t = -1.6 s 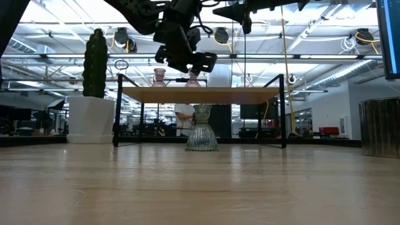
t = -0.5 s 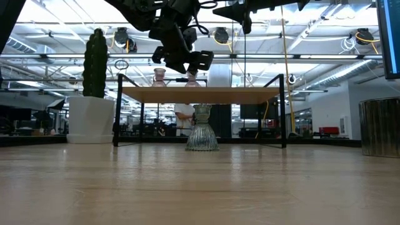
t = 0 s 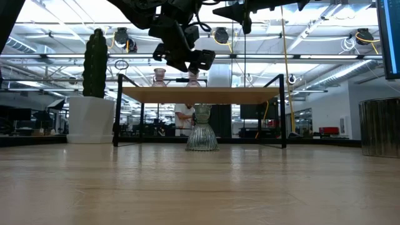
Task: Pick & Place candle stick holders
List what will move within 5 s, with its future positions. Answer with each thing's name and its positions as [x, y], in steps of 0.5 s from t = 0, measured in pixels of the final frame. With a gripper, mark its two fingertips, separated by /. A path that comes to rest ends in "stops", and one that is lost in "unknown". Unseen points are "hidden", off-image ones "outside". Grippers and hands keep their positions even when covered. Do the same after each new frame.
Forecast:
robot's left gripper: [189, 71]/[198, 72] [186, 67]/[195, 70] [184, 58]/[193, 61] [185, 19]/[194, 16] [176, 4]/outside outside outside outside stops
robot's right gripper: [212, 0]/[214, 11] [212, 0]/[214, 11] [212, 0]/[214, 11] [217, 2]/[218, 12] [219, 44]/[224, 50] [205, 66]/[211, 72] [197, 68]/[203, 73] [200, 71]/[206, 75] [202, 78]/[208, 82] [198, 77]/[205, 82] [195, 74]/[202, 79]

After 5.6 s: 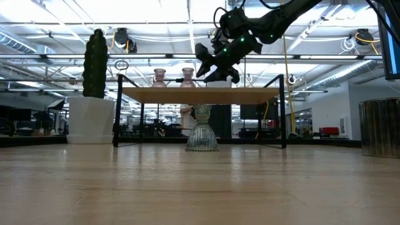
robot's left gripper: outside outside outside outside outside outside outside outside [206, 4]/outside [215, 44]/[226, 35] [199, 77]/[212, 72]
robot's right gripper: [199, 76]/[205, 80] [197, 80]/[204, 85] [193, 73]/[200, 78] [193, 72]/[199, 77] [191, 74]/[197, 79] [192, 73]/[198, 78] [207, 65]/[212, 72] [257, 49]/[261, 54] [290, 43]/[291, 52] [303, 29]/[303, 38] [305, 25]/[304, 35]

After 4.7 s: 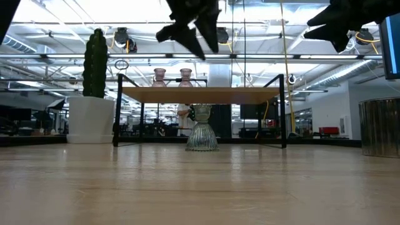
clear ribbed glass candlestick holder: [202, 128] [202, 128] [202, 128] [205, 128] [208, 128] [208, 128] [206, 128] [200, 108] [193, 75] [185, 42] [170, 44]
robot's left gripper: [205, 61]/[216, 55] [195, 84]/[209, 79] [189, 94]/[204, 91] [192, 109]/[207, 106] [192, 111]/[207, 108] [192, 101]/[207, 98] [193, 114]/[207, 110] [194, 118]/[199, 117] [196, 110]/[199, 110] [177, 33]/[180, 31] [162, 39]/[163, 38]

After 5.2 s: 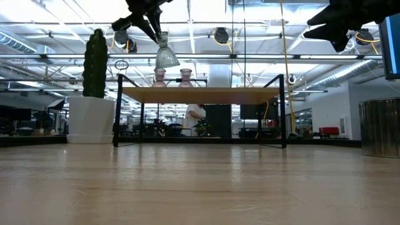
clear ribbed glass candlestick holder: [166, 51] [171, 62] [170, 70] [170, 74] [171, 75] [171, 75] stops
robot's left gripper: [160, 43]/[162, 42] [164, 54]/[166, 53] [168, 63]/[170, 62] [167, 66]/[170, 65] [167, 66]/[172, 64] [169, 66]/[174, 64] [168, 59]/[173, 57] [163, 18]/[168, 14] outside outside outside

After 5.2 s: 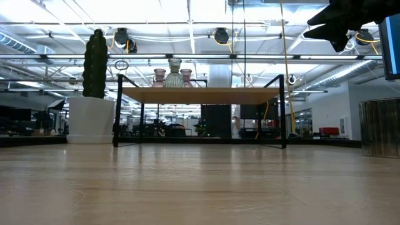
ribbed metallic cylindrical candle holder: hidden hidden hidden hidden hidden hidden hidden hidden [5, 101] [22, 100] [63, 95]
robot's left gripper: outside outside outside outside outside outside outside outside outside outside [49, 78]/[49, 78]
robot's right gripper: [306, 24]/[304, 34] [306, 24]/[304, 34] [306, 24]/[304, 34] [306, 23]/[304, 34] [306, 23]/[304, 34] [304, 19]/[303, 30] [304, 19]/[303, 30] [304, 18]/[302, 29] [304, 16]/[302, 27] outside/[287, 14] outside

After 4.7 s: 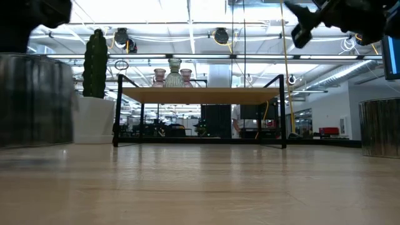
ribbed metallic cylindrical candle holder: [34, 101] [82, 91] [101, 92] [137, 74] [150, 63] [155, 59] [159, 57] [177, 48] [194, 44] [200, 44] [201, 45]
robot's left gripper: [15, 79]/[15, 79] [67, 76]/[67, 76] [84, 78]/[84, 78] [118, 64]/[118, 64] [131, 53]/[131, 53] [132, 53]/[132, 53] [139, 49]/[139, 49] [151, 43]/[151, 43] [171, 40]/[171, 40] [176, 40]/[176, 40] [175, 42]/[175, 42]
robot's right gripper: outside/[286, 0] outside outside [224, 9]/[209, 26] outside/[209, 26] outside/[209, 24] outside/[209, 19] outside/[211, 29] [212, 16]/[209, 46] [196, 35]/[197, 63] [188, 36]/[192, 58]

